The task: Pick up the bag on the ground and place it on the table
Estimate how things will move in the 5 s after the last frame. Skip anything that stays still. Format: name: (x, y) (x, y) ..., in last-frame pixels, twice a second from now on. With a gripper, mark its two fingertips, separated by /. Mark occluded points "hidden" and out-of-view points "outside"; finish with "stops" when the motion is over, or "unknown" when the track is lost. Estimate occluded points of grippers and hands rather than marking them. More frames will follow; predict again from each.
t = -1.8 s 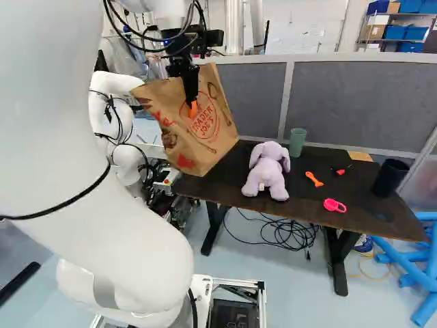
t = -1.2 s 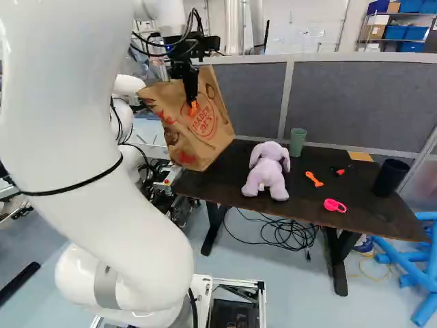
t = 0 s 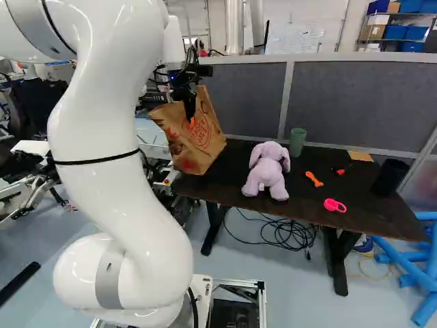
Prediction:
brown paper bag: (191, 132) (195, 135) (198, 139) (199, 143) stops
robot gripper: (190, 128)/(193, 129) (193, 132)/(196, 133) (195, 136)/(198, 137) (196, 140)/(199, 142) (193, 142)/(202, 144) (187, 138)/(206, 142) (183, 135)/(209, 140) (180, 128)/(209, 133) (180, 123)/(208, 128) (179, 119)/(206, 122) (176, 115)/(204, 115)

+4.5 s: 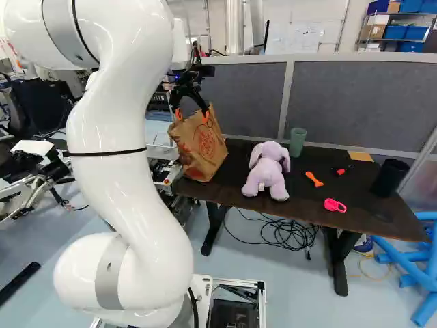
brown paper bag: (200, 145) (200, 145) (200, 145) (201, 142) (204, 138) (208, 133) (211, 128) (213, 126) (213, 124) stops

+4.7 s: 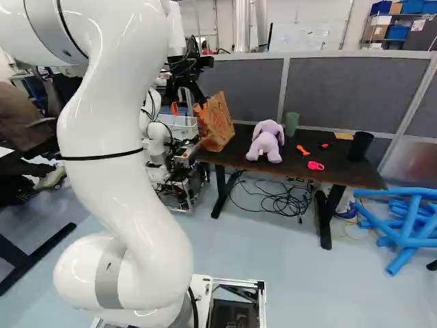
robot gripper: (175, 114)/(203, 114) (177, 116)/(204, 118) (178, 118)/(205, 121) (179, 122)/(207, 126) (181, 127)/(210, 131) (183, 132)/(213, 136) (186, 137)/(216, 141) (189, 142)/(219, 145) (188, 147)/(220, 150) (187, 151)/(220, 155) (185, 153)/(220, 158)

